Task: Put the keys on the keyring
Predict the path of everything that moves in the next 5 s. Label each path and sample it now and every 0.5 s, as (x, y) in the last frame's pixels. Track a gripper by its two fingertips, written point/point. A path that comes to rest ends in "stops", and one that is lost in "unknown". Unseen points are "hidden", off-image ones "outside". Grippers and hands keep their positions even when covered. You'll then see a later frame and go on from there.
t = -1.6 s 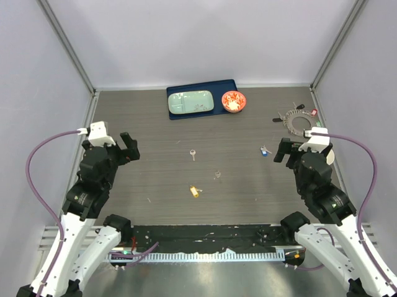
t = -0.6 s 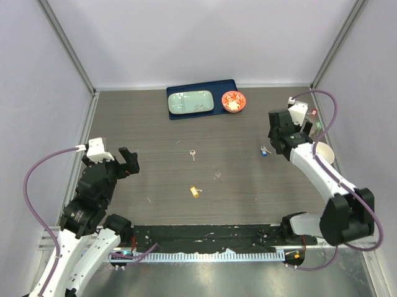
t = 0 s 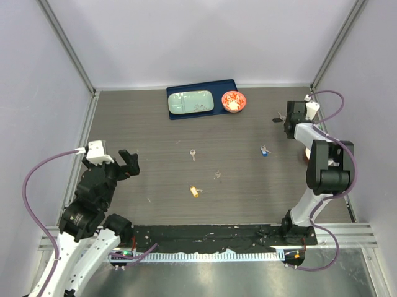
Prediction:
large metal keyring with tagged keys: (299, 122) (299, 122) (299, 122) (295, 121) (283, 118) (252, 124) (227, 152) (206, 172) (194, 179) (192, 181) (189, 183)
robot's left gripper: (112, 158)/(136, 154) (113, 157)/(137, 154) (113, 157)/(136, 154) (113, 158)/(137, 154) (114, 157)/(137, 154) (124, 154)/(147, 155) (159, 149)/(175, 164) (174, 146)/(183, 161) (183, 152)/(187, 166) (188, 158)/(190, 167) (190, 163)/(191, 166)
robot's right gripper: (294, 132)/(300, 135) (295, 132)/(298, 133) (297, 133)/(299, 134) (298, 133)/(298, 133) (297, 98)/(297, 98) (264, 93)/(264, 93) (225, 141)/(225, 141) (207, 162)/(207, 162) (199, 162)/(199, 162) (195, 164)/(195, 164) (193, 166)/(193, 166)

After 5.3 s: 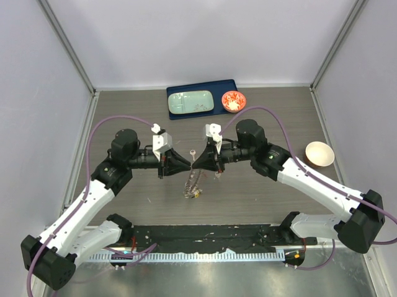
large metal keyring with tagged keys: (193, 181) (186, 184) (195, 180) (188, 178) (181, 181) (175, 183) (168, 181) (167, 183) (168, 183) stops
robot's left gripper: (190, 165)/(191, 168) (191, 166)/(191, 169) (191, 169)/(191, 169) (187, 169)/(187, 169) (174, 170)/(174, 170) (170, 172)/(170, 172) (163, 171)/(163, 171) (162, 172)/(162, 172) (162, 172)/(162, 172) (162, 173)/(162, 173) (165, 174)/(165, 174)
robot's right gripper: (193, 166)/(193, 166) (192, 166)/(192, 166) (192, 167)/(192, 167) (192, 168)/(193, 155) (195, 156)/(202, 140) (189, 163)/(195, 149) (189, 175)/(197, 165) (192, 186)/(196, 180) (191, 185)/(194, 180) (191, 185)/(192, 184) (192, 182)/(192, 182)

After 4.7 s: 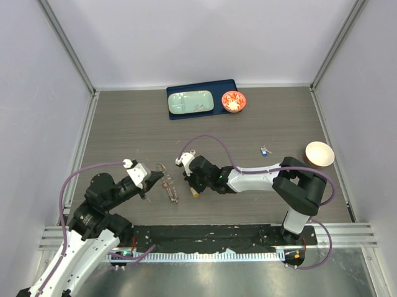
large metal keyring with tagged keys: (168, 184) (173, 185) (180, 184) (185, 185) (186, 187) (188, 188) stops
key with yellow tag: (195, 191) (196, 178) (195, 171) (195, 175) (194, 178) (193, 179) stops
robot's left gripper: (163, 173)/(163, 173) (169, 175)/(169, 175) (175, 173)/(175, 173) (181, 173)/(181, 173) (183, 175)/(183, 176) (184, 178)/(184, 178) stops
robot's right gripper: (191, 184)/(191, 184) (193, 175)/(193, 175) (196, 166)/(196, 166) (196, 170)/(196, 170) (194, 174)/(194, 174) (193, 176)/(193, 176) (193, 177)/(193, 177) stops

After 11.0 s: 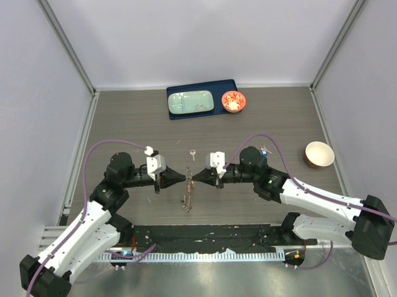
large metal keyring with tagged keys: (188, 189) (188, 188) (189, 186) (187, 184) (184, 185) (182, 188) (183, 191) (186, 191) (186, 191) (183, 189) (181, 185)
key with yellow tag: (192, 182) (191, 181) (190, 180) (188, 177) (186, 176) (187, 178) (188, 180) (189, 181) (188, 182) (187, 180) (183, 179)
robot's left gripper: (185, 178)/(185, 178) (186, 177)/(186, 177) (184, 172)/(184, 172) (183, 171)/(183, 171) (170, 164)/(171, 166) (163, 159)/(168, 163) (176, 172)/(178, 178) (182, 180)/(183, 182) (182, 181)/(182, 181) (180, 178)/(180, 178) (175, 170)/(175, 171)
robot's right gripper: (192, 178)/(192, 178) (191, 178)/(191, 178) (191, 175)/(191, 175) (191, 175)/(191, 175) (185, 171)/(185, 171) (182, 171)/(182, 171) (184, 176)/(184, 176) (185, 177)/(185, 177) (186, 178)/(186, 178) (188, 178)/(188, 178) (181, 175)/(181, 175)

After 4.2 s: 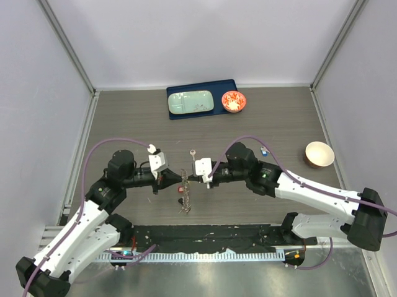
large metal keyring with tagged keys: (185, 191) (182, 187) (180, 184) (181, 186) (183, 188) (185, 190) (184, 190) (183, 191) (183, 188) (182, 191) (176, 189)
robot's left gripper: (181, 178)/(181, 178) (178, 173)/(178, 173) (173, 170)/(173, 170) (166, 165)/(170, 168) (172, 170)/(176, 178) (177, 178)/(178, 185) (178, 181)/(178, 181) (176, 181)/(176, 181) (177, 177)/(177, 177) (169, 170)/(172, 174) (169, 167)/(174, 176)
robot's right gripper: (189, 177)/(189, 177) (184, 176)/(184, 176) (180, 174)/(180, 174) (180, 176)/(180, 176) (181, 178)/(181, 178) (182, 178)/(182, 178) (181, 178)/(181, 178) (185, 179)/(185, 179) (183, 179)/(183, 179) (181, 179)/(181, 179) (180, 176)/(180, 176)

